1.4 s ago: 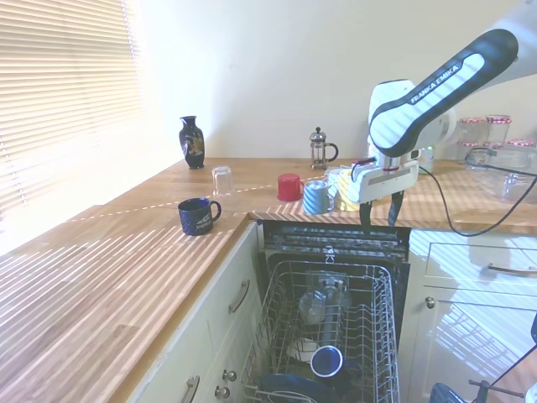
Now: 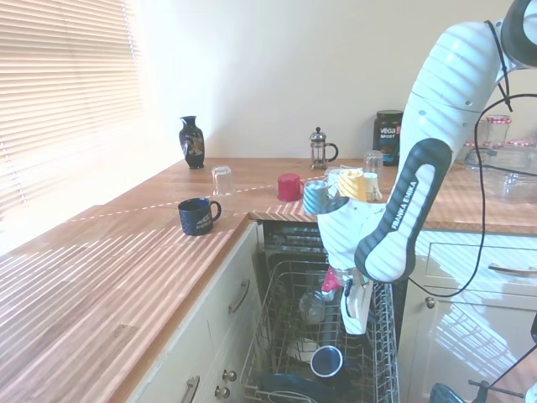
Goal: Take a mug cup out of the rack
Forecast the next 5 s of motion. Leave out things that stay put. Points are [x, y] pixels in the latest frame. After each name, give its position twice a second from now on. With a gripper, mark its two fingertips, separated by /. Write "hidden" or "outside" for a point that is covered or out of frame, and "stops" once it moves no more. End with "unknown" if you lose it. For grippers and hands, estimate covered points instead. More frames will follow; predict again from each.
dark blue mug with white rim: [330, 366] [330, 366] [330, 366] [330, 366] [330, 366] [330, 366] [328, 365] [325, 361] [320, 330] [325, 262] [355, 205]
gripper: [372, 322]/[368, 348] [367, 345]/[368, 372] [358, 359]/[362, 386] [361, 364]/[367, 392] [352, 358]/[355, 385] [348, 365]/[349, 380] [351, 372]/[351, 379] [349, 372]/[349, 372] [338, 332]/[338, 333] [339, 263]/[339, 264] [370, 216]/[369, 216]

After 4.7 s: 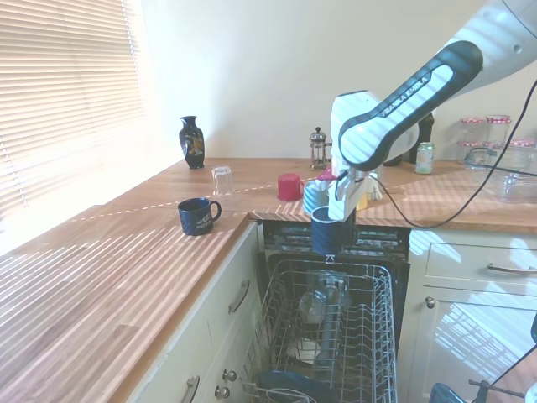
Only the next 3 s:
dark blue mug with white rim: [331, 230] [372, 188] [376, 189] [382, 194] [379, 195] stops
gripper: [351, 236]/[351, 236] [385, 202]/[385, 202] [389, 200]/[388, 200] [396, 204]/[396, 204] [394, 204]/[393, 204] [390, 204]/[390, 204] [403, 190]/[398, 193]

